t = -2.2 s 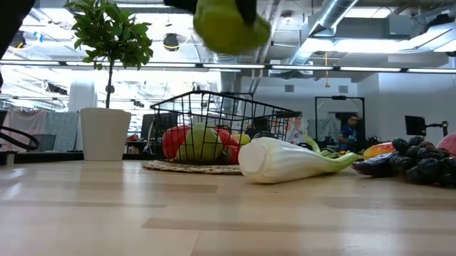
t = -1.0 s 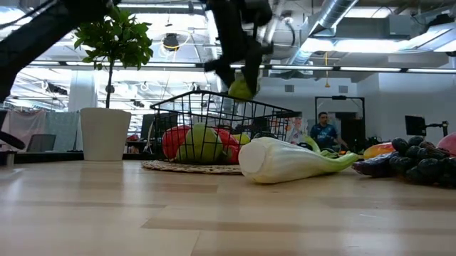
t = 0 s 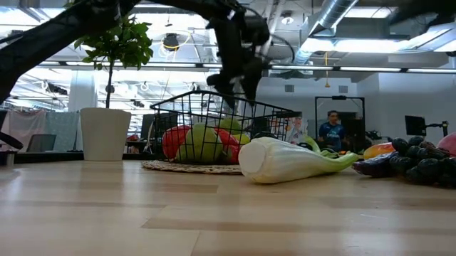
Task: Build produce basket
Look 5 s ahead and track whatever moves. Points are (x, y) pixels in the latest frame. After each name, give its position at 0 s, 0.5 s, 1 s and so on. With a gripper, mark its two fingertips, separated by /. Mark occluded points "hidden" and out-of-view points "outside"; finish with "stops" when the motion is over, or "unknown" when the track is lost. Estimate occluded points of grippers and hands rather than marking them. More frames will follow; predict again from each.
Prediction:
red and yellow mango: (384, 156) (384, 156) (384, 156) (384, 156) (386, 156) (400, 156) (390, 157) (381, 157) (386, 156) (386, 156) (369, 156)
dark purple eggplant: (388, 166) (388, 166) (388, 166) (388, 166) (388, 166) (396, 167) (417, 170) (428, 171) (429, 172) (428, 172) hidden
dark grape bunch with leaf: (429, 162) (429, 162) (429, 162) (429, 162) (429, 162) (438, 165) (444, 166) (443, 166) (443, 166) (443, 166) (398, 164)
robot's left gripper: (234, 110)/(251, 108) (248, 72)/(264, 60) (267, 53)/(279, 25) (279, 38)/(294, 3) (278, 40)/(295, 7) (272, 39)/(288, 4) (274, 35)/outside (294, 13)/outside (295, 11)/outside (299, 8)/outside (298, 10)/outside
robot's right gripper: (379, 5)/(389, 31) (418, 69)/(432, 78) outside/(455, 133) (408, 131)/(421, 130) (380, 148)/(406, 143) (373, 172)/(401, 169) (346, 135)/(370, 154) (454, 117)/outside outside outside (417, 140)/outside

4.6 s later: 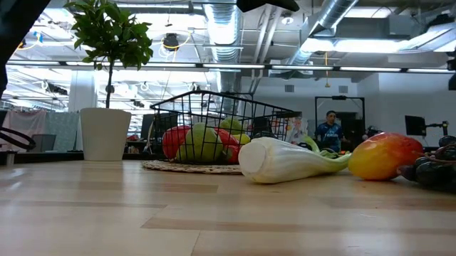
red and yellow mango: (385, 156) (369, 156) (367, 156) (365, 156) (364, 156) (364, 156) (361, 157) (361, 157) (362, 155) (357, 85) (256, 75)
dark grape bunch with leaf: (443, 166) (398, 165) stops
white and green celery: (292, 160) (291, 160) (291, 160) (291, 160) (291, 160) (291, 160) (291, 160) (284, 159) stops
robot's left gripper: (299, 8)/outside (298, 10)/outside (292, 15)/outside (334, 45)/(367, 17) (331, 93)/(365, 78) (353, 124)/(393, 122) (345, 145)/(383, 146) (338, 169)/(376, 174) (352, 164)/(377, 164) (337, 97)/(359, 89) (243, 75)/(257, 75)
robot's right gripper: outside (383, 131)/(419, 151) (405, 15)/(427, 52) outside outside outside outside outside outside outside outside

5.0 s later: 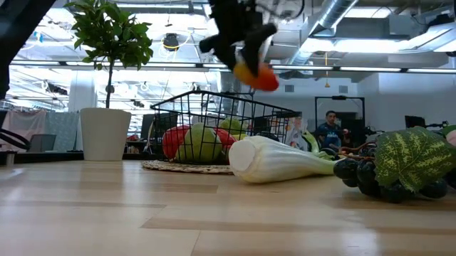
red and yellow mango: (256, 75) (234, 91) (213, 106) (208, 115) (208, 122) stops
pink peach: (453, 148) (453, 148) (453, 148) (453, 148) (453, 148) (453, 148) (453, 148) (453, 148) (452, 146) (451, 147) (372, 96)
robot's left gripper: (243, 75)/(257, 75) (202, 85)/(213, 89) (197, 103)/(208, 106) (191, 112)/(205, 115) (207, 96)/(226, 94) (291, 26)/outside (392, 67)/(452, 31) (453, 88)/outside outside outside (410, 85)/outside

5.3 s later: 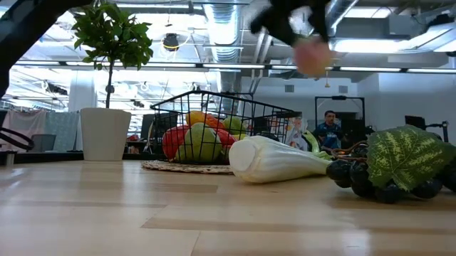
pink peach: (313, 57) (289, 81) (265, 105) (247, 124) stops
dark purple eggplant: (442, 175) (442, 175) (442, 175) (442, 175) (442, 175) (442, 175) (440, 173) (421, 160) (348, 113) (275, 65) (226, 59)
dark grape bunch with leaf: (391, 166) (391, 166) (391, 166) (391, 166) (391, 166) (391, 166) (383, 165) (367, 164) (369, 165) stops
robot's left gripper: (309, 51)/(332, 44) (244, 78)/(259, 81) (244, 112)/(259, 115) (242, 111)/(262, 115) (294, 47)/(321, 31) (403, 72)/outside (412, 154)/outside (388, 183)/(429, 185) (403, 170)/(410, 169) (304, 55)/(307, 53) (206, 40)/(209, 40)

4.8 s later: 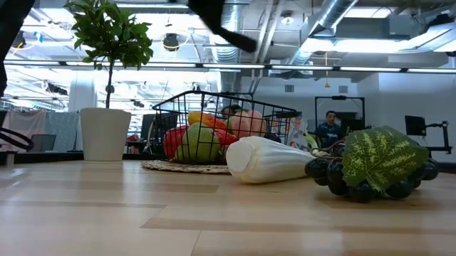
pink peach: (249, 126) (249, 126) (256, 128) stops
dark purple eggplant: (231, 36) (218, 94) (218, 112) (218, 113) (217, 113) (217, 113) (217, 113) (220, 116) (224, 120) stops
robot's left gripper: (220, 36)/(223, 36) (196, 84)/(198, 85) (201, 105)/(207, 108) (199, 82)/(214, 88) (272, 6)/outside (204, 50)/(219, 47) (204, 91)/(218, 87) (207, 104)/(220, 102) (213, 103)/(218, 103) (243, 72)/(255, 59) (365, 68)/(416, 26)

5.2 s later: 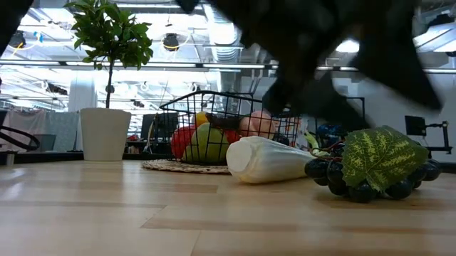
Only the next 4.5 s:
dark grape bunch with leaf: (372, 166) (396, 170) (416, 173) (415, 173) (412, 147) (407, 83) (376, 30) (261, 26) (228, 50) (218, 80)
robot's left gripper: (378, 123)/(441, 101) (370, 178)/(422, 167) (419, 69)/(421, 68) (373, 60)/(397, 42) (390, 189)/outside (417, 204)/(449, 199) (378, 59)/(395, 46) (257, 44)/(264, 42) (222, 65)/(231, 65) (203, 94)/(213, 95)

